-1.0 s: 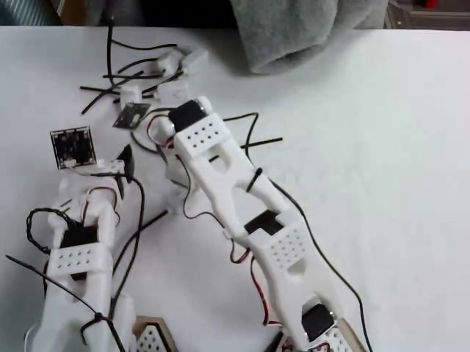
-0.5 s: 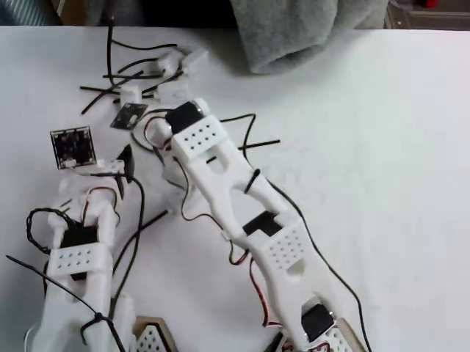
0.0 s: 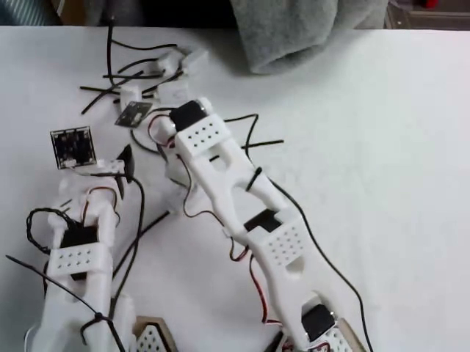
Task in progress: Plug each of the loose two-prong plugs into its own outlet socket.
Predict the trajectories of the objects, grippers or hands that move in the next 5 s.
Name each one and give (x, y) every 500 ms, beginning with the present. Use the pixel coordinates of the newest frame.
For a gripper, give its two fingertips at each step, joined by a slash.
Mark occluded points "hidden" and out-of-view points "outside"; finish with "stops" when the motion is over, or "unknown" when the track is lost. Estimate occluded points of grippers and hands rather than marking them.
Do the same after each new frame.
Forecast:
left gripper: (129, 144)/(90, 148) (129, 144)/(90, 148) (129, 144)/(90, 148) (130, 145)/(90, 149) (130, 145)/(90, 149) (130, 145)/(90, 149) (133, 148)/(94, 149) (155, 164)/(117, 156) (180, 195)/(148, 178) (186, 188)/(160, 169) (177, 147)/(155, 133)
right gripper: (187, 178)/(201, 186) (188, 179)/(202, 187) (186, 179)/(200, 188) (184, 181)/(198, 189) (183, 181)/(198, 189) (174, 168)/(199, 176) (178, 150)/(215, 156) (260, 142)/(296, 145) (303, 142)/(338, 143) (309, 144)/(343, 144) (308, 145)/(342, 145)

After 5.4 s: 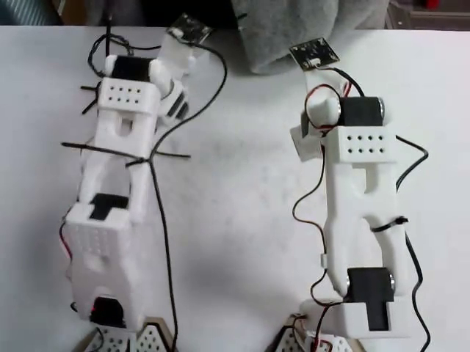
left gripper: (170, 114)/(151, 104) (173, 119)/(154, 110) (187, 113)/(148, 101) (163, 55)/(105, 43) (139, 105)/(57, 85) (139, 196)/(64, 178) (129, 193)/(85, 185) (119, 191)/(107, 192) (122, 230)/(110, 230) (128, 243)/(117, 242) (130, 245)/(120, 243)
right gripper: (308, 146)/(341, 145) (308, 147)/(341, 147) (308, 145)/(341, 144) (315, 116)/(359, 112) (327, 117)/(401, 96) (308, 161)/(378, 145) (301, 187)/(350, 175) (294, 213)/(323, 205) (296, 238)/(310, 232) (296, 243)/(308, 238) (300, 245)/(312, 241)

